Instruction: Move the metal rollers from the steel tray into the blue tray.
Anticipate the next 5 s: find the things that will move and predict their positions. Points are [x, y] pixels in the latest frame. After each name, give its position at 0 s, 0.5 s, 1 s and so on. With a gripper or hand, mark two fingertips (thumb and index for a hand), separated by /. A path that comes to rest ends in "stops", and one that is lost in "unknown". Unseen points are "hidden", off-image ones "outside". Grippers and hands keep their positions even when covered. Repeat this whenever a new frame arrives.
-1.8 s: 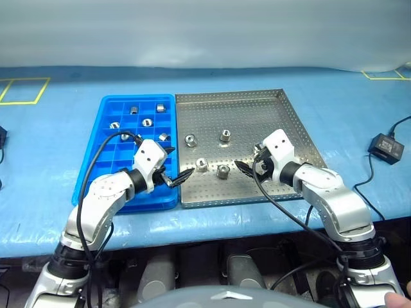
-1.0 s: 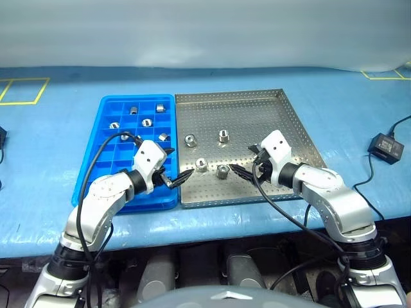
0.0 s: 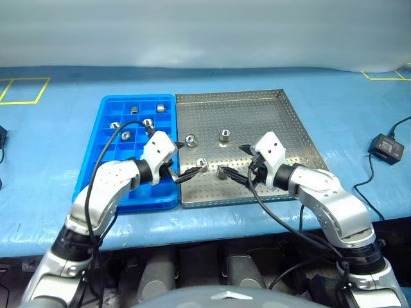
metal roller: [202, 165] [196, 164] [191, 163] [181, 161] [144, 151] [107, 141] [103, 148] [95, 156] [90, 161] stops
metal roller: [223, 171] [217, 171] [212, 171] [210, 171] [219, 171] [228, 172] [222, 171] [215, 170] [210, 170] [207, 169] [175, 150]
metal roller: [191, 140] hidden hidden hidden hidden [195, 141] [189, 141] [181, 142] [176, 142] stops
metal roller: [225, 135] [218, 135] [211, 135] [209, 135] [219, 136] [229, 137] [222, 136] [214, 135] [208, 135] stops
left gripper: [202, 167]/[186, 144] [198, 168]/[188, 149] [194, 169]/[190, 153] [185, 167]/[182, 156] [151, 153]/[142, 147] [118, 140]/[103, 139] [156, 154]/[143, 146] [203, 172]/[193, 156] [219, 177]/[212, 162] [215, 175]/[209, 163] [187, 154]/[176, 144]
right gripper: [220, 167]/[239, 147] [220, 168]/[240, 148] [220, 169]/[240, 149] [218, 169]/[238, 149] [212, 164]/[231, 145] [205, 160]/[224, 141] [217, 165]/[236, 147] [230, 174]/[251, 155] [232, 179]/[253, 160] [221, 183]/[240, 164] [210, 184]/[226, 163]
human hand: outside outside outside [384, 185]/[379, 179] [395, 198]/[390, 191] [406, 211]/[401, 203] [398, 203]/[393, 195] [388, 192]/[383, 185] [380, 184]/[375, 178] [376, 181]/[371, 175] [377, 183]/[372, 176]

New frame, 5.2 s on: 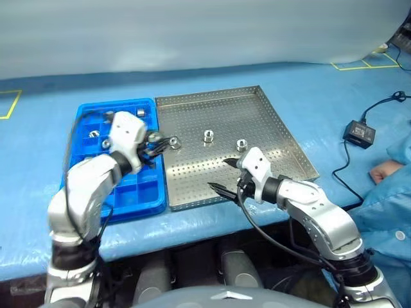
metal roller: [89, 161] [113, 150] [115, 150] [117, 148] [102, 153] [94, 157] [94, 157] [94, 157] [93, 158] [88, 160] [86, 161]
metal roller: [155, 138] [101, 167] [101, 189] hidden hidden hidden hidden hidden hidden hidden hidden
metal roller: [175, 142] [195, 141] [196, 141] [198, 140] [186, 141] [179, 138] [183, 135] [183, 134] [180, 135] [175, 136] hidden
metal roller: [208, 136] [229, 138] [231, 139] hidden [220, 137] [214, 135] [213, 135] [213, 135] [212, 135] [207, 134] [206, 134]
metal roller: [241, 146] [263, 151] [265, 153] [266, 153] [255, 149] [248, 146] hidden hidden [248, 146] hidden hidden
left gripper: [170, 141]/[155, 132] [114, 165]/[95, 162] [112, 180]/[92, 175] [177, 135]/[154, 126] [191, 149]/[186, 133] [180, 148]/[179, 131] [180, 138]/[179, 127] [180, 140]/[178, 128] [183, 143]/[179, 129] [185, 139]/[180, 130] [190, 135]/[185, 127]
right gripper: [207, 183]/[223, 160] [189, 187]/[200, 160] [191, 185]/[202, 158] [200, 164]/[216, 142] [202, 169]/[221, 148] [198, 166]/[219, 148] [200, 158]/[222, 142] stops
human hand: [378, 184]/[373, 178] [403, 209]/[398, 201] [405, 212]/[401, 204] [408, 215]/[404, 207] [395, 202]/[390, 194] [386, 192]/[381, 185] [384, 189]/[379, 182] [384, 189]/[379, 182] [382, 189]/[376, 182] [375, 185]/[369, 178] [373, 184]/[366, 177]

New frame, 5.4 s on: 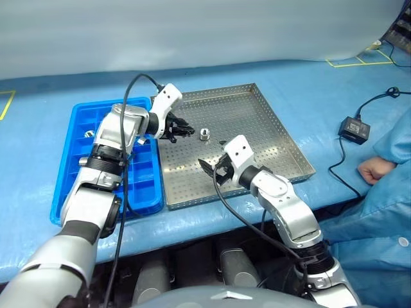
metal roller: [85, 162] hidden hidden hidden hidden hidden hidden [103, 153] [104, 152] stops
metal roller: hidden [89, 193] hidden hidden hidden hidden hidden hidden [94, 190] stops
metal roller: hidden [128, 132] [129, 152] [130, 155] [135, 154] [140, 154] [141, 153] hidden hidden hidden hidden
metal roller: [204, 134] [213, 135] [220, 135] [221, 135] [221, 136] [222, 136] [222, 136] [222, 136] [223, 135] [223, 134] [212, 139]
left gripper: [195, 132]/[189, 124] [148, 131]/[137, 125] [139, 150]/[126, 146] [135, 159]/[116, 148] [135, 159]/[113, 147] [137, 157]/[113, 145] [148, 157]/[121, 147] [174, 158]/[150, 147] [187, 160]/[163, 150] [185, 161]/[161, 152] [175, 162]/[150, 154]
right gripper: [198, 159]/[220, 142] [187, 163]/[207, 142] [191, 165]/[210, 143] [197, 163]/[216, 142] [198, 162]/[217, 142] [198, 161]/[217, 141] [201, 156]/[220, 138] [207, 141]/[223, 128] [209, 129]/[223, 118] [213, 134]/[224, 124] [203, 142]/[213, 131]
human hand: [372, 184]/[363, 176] [382, 193]/[374, 186] [389, 201]/[382, 193] [388, 201]/[381, 192] [389, 201]/[381, 193] [390, 203]/[383, 194] [390, 203]/[383, 194] [389, 202]/[382, 193] [390, 203]/[383, 194] stops

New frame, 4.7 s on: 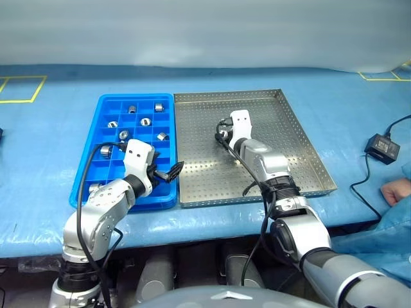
metal roller: [106, 151] [107, 150] [108, 150] [109, 150] hidden [105, 151] [94, 157] [85, 161] [86, 161] [80, 165] [65, 176]
metal roller: [96, 189] hidden hidden hidden hidden hidden [85, 197] [78, 202] [79, 201] [74, 206] [61, 219]
metal roller: hidden hidden hidden [144, 148] [149, 146] hidden [129, 153] [122, 156] [123, 155] [118, 158] [104, 165]
metal roller: [223, 134] [200, 147] [170, 165] [146, 181] [146, 184] [139, 191] hidden hidden hidden [123, 201] [112, 209]
metal roller: hidden hidden hidden [260, 151] [265, 152] [259, 150] hidden hidden [239, 143] hidden hidden
metal roller: hidden hidden hidden [269, 172] [273, 175] hidden hidden hidden hidden [246, 163] [235, 161]
left gripper: [184, 162]/[160, 153] [166, 163]/[141, 155] [145, 165]/[118, 158] [131, 164]/[103, 158] [149, 155]/[119, 146] [199, 146]/[177, 135] [219, 144]/[197, 134] [220, 141]/[198, 132] [230, 147]/[209, 136] [248, 162]/[231, 147] [246, 164]/[232, 152]
right gripper: [215, 135]/[225, 126] [192, 150]/[201, 139] [162, 171]/[172, 157] [139, 186]/[150, 169] [140, 176]/[153, 153] [182, 161]/[197, 143] [202, 155]/[220, 138] [208, 155]/[227, 138] [229, 171]/[243, 154] [249, 176]/[259, 164] [248, 166]/[259, 158]
human hand: [392, 205]/[385, 196] [392, 207]/[385, 197] [393, 208]/[386, 199] [395, 210]/[388, 201] [401, 217]/[394, 207] [391, 206]/[384, 197] [379, 194]/[372, 185] [370, 185]/[363, 177] [371, 185]/[363, 177] [365, 180]/[357, 172] [351, 157]/[339, 151]

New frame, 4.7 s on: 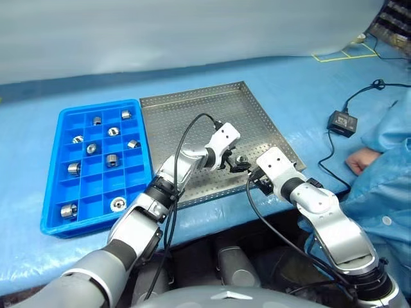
metal roller: [74, 169] [58, 180] [54, 184] [64, 176] [83, 165] [103, 155] [114, 148] hidden hidden hidden [109, 150]
metal roller: [69, 211] [56, 224] [53, 228] [60, 219] hidden hidden hidden hidden hidden hidden [98, 187]
metal roller: [112, 160] [98, 168] [94, 171] [103, 166] hidden hidden hidden [230, 153] [229, 151] [229, 150] [225, 146]
metal roller: [118, 205] [108, 212] [105, 214] hidden hidden hidden [147, 187] [146, 188] hidden hidden hidden
metal roller: hidden [211, 139] hidden [220, 141] hidden hidden hidden hidden hidden hidden [260, 149]
metal roller: [241, 162] [230, 160] [225, 156] [188, 157] [162, 160] [135, 163] [119, 166] hidden hidden hidden [123, 170]
left gripper: [250, 166]/[235, 151] [242, 163]/[230, 152] [238, 158]/[227, 150] [203, 158]/[191, 148] [176, 158]/[162, 152] [149, 159]/[132, 155] [140, 153]/[120, 151] [173, 142]/[152, 135] [177, 151]/[156, 143] [180, 159]/[160, 150] [177, 168]/[157, 157]
right gripper: [248, 171]/[259, 162] [248, 162]/[260, 156] [245, 153]/[258, 149] [237, 151]/[251, 145] [228, 150]/[242, 143] [219, 148]/[234, 141] [214, 148]/[229, 139] [211, 147]/[228, 137] [215, 147]/[229, 138] [218, 148]/[231, 140] [218, 146]/[229, 138]
human hand: [358, 175]/[351, 167] [346, 145]/[332, 141] [204, 80]/[186, 76] [105, 165]/[92, 160] [202, 162]/[188, 159] [298, 159]/[284, 157] [370, 173]/[357, 171] [395, 204]/[386, 200] [394, 204]/[386, 200] [394, 203]/[385, 199] [391, 200]/[383, 197]

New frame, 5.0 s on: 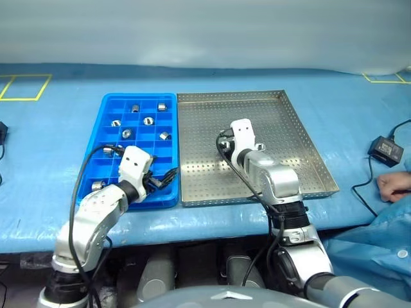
metal roller: [109, 150] [113, 148] [118, 146] [118, 146] [118, 146] [107, 150] [98, 154] [99, 154] [99, 154] [102, 152] [103, 151]
metal roller: [98, 187] hidden hidden hidden [107, 182] [97, 188] [89, 193] [90, 192] [90, 192] [92, 190] [94, 189]
metal roller: [225, 146] [190, 143] [155, 140] [155, 147] [154, 148] [146, 151] [138, 154] [139, 154] hidden hidden hidden
metal roller: [260, 149] [264, 151] [268, 153] [268, 153] [268, 153] [260, 148] [244, 139] [216, 144] [209, 152] [214, 152] [218, 151]
metal roller: [123, 170] [127, 168] [131, 167] [131, 167] hidden hidden [114, 176] [115, 176] [115, 175] [118, 174] [119, 173]
left gripper: [177, 168]/[157, 157] [166, 167]/[144, 159] [155, 167]/[130, 161] [157, 167]/[133, 161] [177, 158]/[155, 150] [192, 155]/[171, 145] [201, 156]/[182, 145] [196, 156]/[177, 146] [190, 155]/[170, 144] [189, 156]/[169, 146] [191, 159]/[170, 149]
right gripper: [218, 146]/[229, 138] [183, 144]/[194, 134] [148, 143]/[159, 130] [146, 145]/[163, 126] [184, 144]/[202, 129] [218, 146]/[233, 133] [241, 148]/[255, 136] [235, 145]/[251, 134] [213, 149]/[232, 138] [204, 154]/[221, 143] [211, 155]/[222, 144]
human hand: [391, 200]/[383, 197] [397, 207]/[388, 203] [403, 213]/[393, 209] [403, 214]/[394, 210] [403, 214]/[394, 210] [329, 175]/[318, 174] [248, 135]/[235, 135] [284, 129]/[271, 124] [369, 160]/[360, 155] [406, 187]/[401, 180] [409, 191]/[403, 180]

